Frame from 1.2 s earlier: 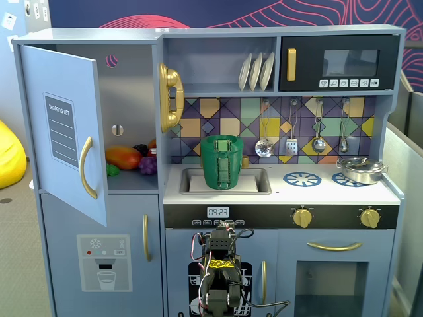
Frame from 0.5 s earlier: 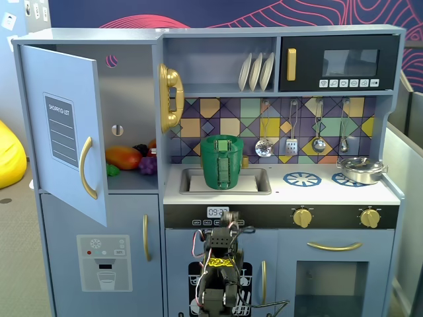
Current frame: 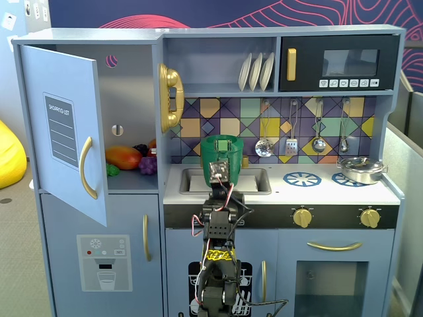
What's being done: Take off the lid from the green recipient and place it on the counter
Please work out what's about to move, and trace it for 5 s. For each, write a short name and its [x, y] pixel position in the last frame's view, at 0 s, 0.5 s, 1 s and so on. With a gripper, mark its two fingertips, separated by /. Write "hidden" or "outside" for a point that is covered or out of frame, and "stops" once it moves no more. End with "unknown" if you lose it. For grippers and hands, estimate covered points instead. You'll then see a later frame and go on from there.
green round lid: [222, 143] [222, 143] [222, 143] [222, 143] [222, 143] [222, 143] [222, 143] [250, 141] [278, 139] [295, 166] [299, 180]
black robot gripper: [219, 186]/[229, 185] [217, 167]/[231, 166] [215, 155]/[232, 154] [215, 147]/[232, 147] [216, 145]/[230, 145] [217, 144]/[229, 144] [217, 144]/[229, 143] [243, 142]/[254, 140] [268, 139]/[279, 137] [283, 168]/[295, 165] [286, 181]/[299, 178]

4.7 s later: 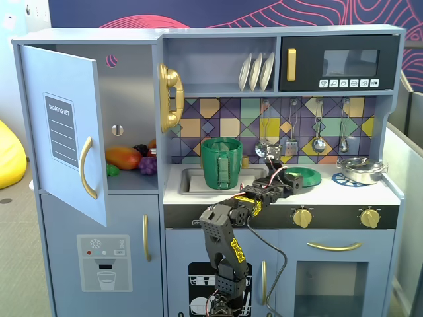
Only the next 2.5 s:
black robot gripper: [287, 178]/[299, 176] [286, 183]/[299, 180] [279, 175]/[294, 175] [236, 186]/[250, 187] [220, 217]/[228, 217] [221, 236]/[227, 236]

